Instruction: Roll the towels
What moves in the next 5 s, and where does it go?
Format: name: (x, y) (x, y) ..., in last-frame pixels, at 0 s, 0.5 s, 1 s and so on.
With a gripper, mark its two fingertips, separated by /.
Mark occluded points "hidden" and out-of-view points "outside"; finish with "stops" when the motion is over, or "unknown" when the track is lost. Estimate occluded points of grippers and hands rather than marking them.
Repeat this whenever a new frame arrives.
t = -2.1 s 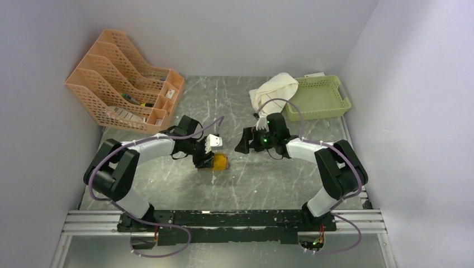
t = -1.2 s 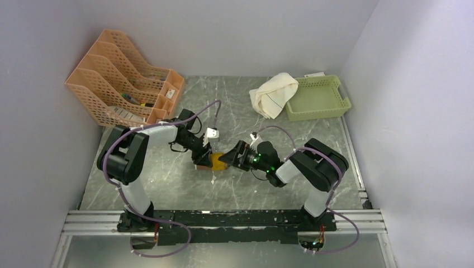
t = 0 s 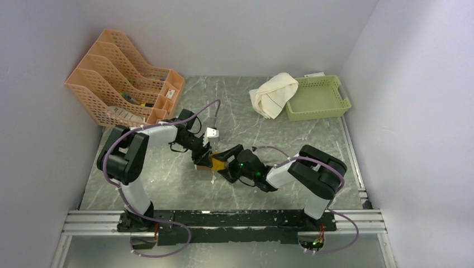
rolled yellow and brown towel: (213, 162) (212, 162) (223, 155) (237, 147) (261, 124) (284, 111) (307, 97) hidden hidden hidden (335, 95)
robot's left gripper: (213, 158)/(212, 167) (214, 159)/(213, 168) (213, 158)/(213, 170) (199, 127)/(205, 144) (196, 118)/(205, 136) (199, 121)/(207, 138) (203, 125)/(210, 142) (206, 127)/(212, 144) (208, 128)/(214, 145) (212, 132)/(217, 150) (214, 138)/(218, 155)
robot's right gripper: (214, 156)/(220, 170) (213, 154)/(219, 166) (216, 161)/(218, 163) (241, 144)/(245, 146) (291, 78)/(295, 80) (317, 71)/(321, 72) (313, 90)/(317, 90) (318, 89)/(322, 88) (327, 97)/(330, 95) (326, 101)/(329, 99) (328, 106)/(344, 95)

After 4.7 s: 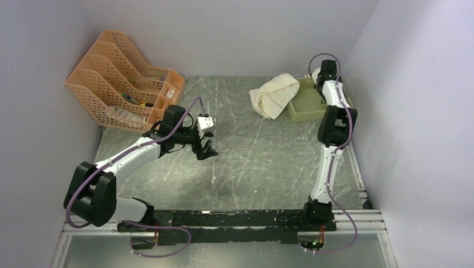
white towel: (274, 96) (275, 97) (275, 97) (275, 97) (275, 97) (275, 97) (275, 97) (275, 97) (275, 97) (260, 94) (244, 91)
robot's left gripper: (213, 136)/(218, 154) (214, 139)/(218, 156) (214, 140)/(218, 157) (214, 140)/(218, 157) (214, 140)/(218, 158) (212, 136)/(217, 154) (210, 129)/(218, 146) (208, 129)/(217, 146) (208, 130)/(216, 146) (208, 130)/(216, 146) (201, 122)/(211, 138)
robot's right gripper: (331, 102)/(335, 99) (328, 103)/(344, 93) (318, 95)/(333, 83) (319, 92)/(335, 81) (326, 90)/(343, 81) (301, 47)/(324, 45) (282, 83)/(300, 89) (292, 84)/(306, 93) (287, 85)/(294, 91) (292, 72)/(293, 72) (247, 66)/(248, 66)

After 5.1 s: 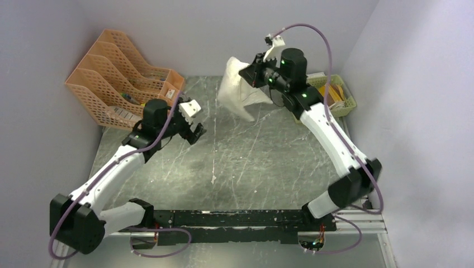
white towel: (240, 90) (229, 124) (218, 159) (218, 159) (218, 159) (219, 146) (225, 125) (224, 132) (223, 131) (217, 119) (209, 100)
robot's left gripper: (193, 113)/(206, 130) (193, 115)/(205, 132) (198, 131)/(208, 146) (203, 137)/(211, 152) (201, 138)/(210, 154) (205, 127)/(215, 141) (214, 109)/(223, 127) (227, 87)/(234, 110) (239, 98)/(239, 98) (224, 87)/(224, 87) (213, 57)/(213, 57)
robot's right gripper: (241, 71)/(243, 71) (247, 114)/(263, 111) (255, 164)/(269, 163) (249, 165)/(259, 166) (248, 164)/(250, 164) (241, 107)/(241, 106) (250, 77)/(251, 77) (236, 90)/(237, 89) (234, 93)/(235, 92) (259, 87)/(280, 79) (221, 110)/(237, 99)

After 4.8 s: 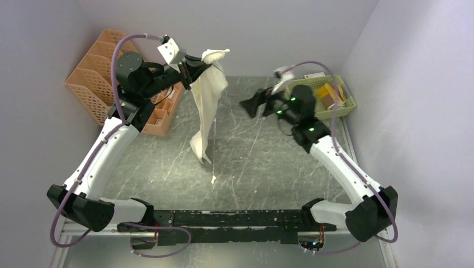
white towel: (207, 100) (212, 100) (210, 99) (200, 98) (183, 96) (181, 92) (181, 90) (181, 91) (181, 92) (193, 93) (205, 94)
robot's left gripper: (211, 62)/(211, 62) (218, 57)/(218, 57) (212, 53)/(212, 53) (185, 49)/(185, 49) (174, 44)/(174, 44) (170, 43)/(170, 43) (169, 44)/(169, 44) (168, 44)/(168, 44) (168, 44)/(168, 44) (152, 56)/(152, 56) (149, 81)/(149, 81)
robot's right gripper: (241, 101)/(258, 95) (201, 105)/(216, 96) (211, 82)/(212, 81) (252, 70)/(254, 70) (208, 145)/(221, 134) (198, 161)/(211, 150) (179, 148)/(191, 139) (192, 149)/(204, 142) (193, 139)/(197, 136) (229, 121)/(229, 121) (275, 73)/(276, 72)

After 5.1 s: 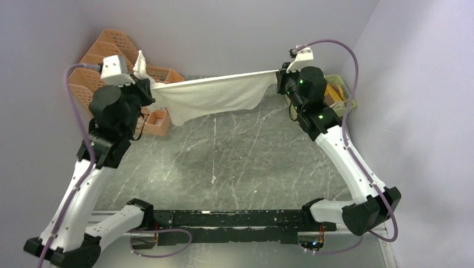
white towel: (209, 94) (229, 110) (237, 152) (230, 155) (230, 155) (230, 155) (230, 155) (236, 154) (236, 158) stops
robot's left gripper: (145, 79)/(145, 79) (151, 94)/(151, 94) (171, 136)/(171, 136) (174, 115)/(192, 107) (181, 162)/(200, 155) (180, 164)/(193, 156) (186, 156)/(186, 156) (188, 153)/(188, 153) (177, 178)/(177, 178) (176, 155)/(185, 149) (181, 157)/(195, 142)
robot's right gripper: (279, 72)/(280, 72) (307, 75)/(308, 75) (292, 110)/(293, 110) (279, 97)/(301, 100) (266, 133)/(281, 137) (270, 133)/(271, 134) (271, 136)/(271, 137) (291, 145)/(291, 145) (304, 163)/(305, 164) (278, 133)/(293, 144) (279, 111)/(291, 129)

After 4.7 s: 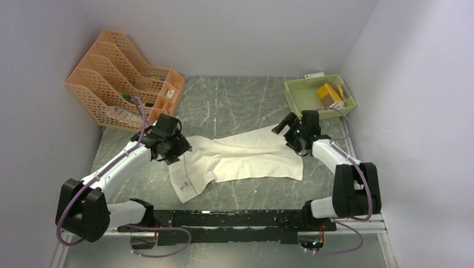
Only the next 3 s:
robot's left gripper: (179, 159)/(191, 149) (184, 165)/(197, 150) (175, 188)/(180, 170) (174, 177)/(179, 160) (155, 177)/(164, 161) (160, 135)/(175, 125) (184, 134)/(193, 134)
robot's right gripper: (273, 130)/(287, 143) (277, 123)/(288, 140) (276, 144)/(287, 160) (289, 148)/(295, 167) (298, 156)/(304, 175) (297, 119)/(311, 132) (297, 122)/(310, 134)

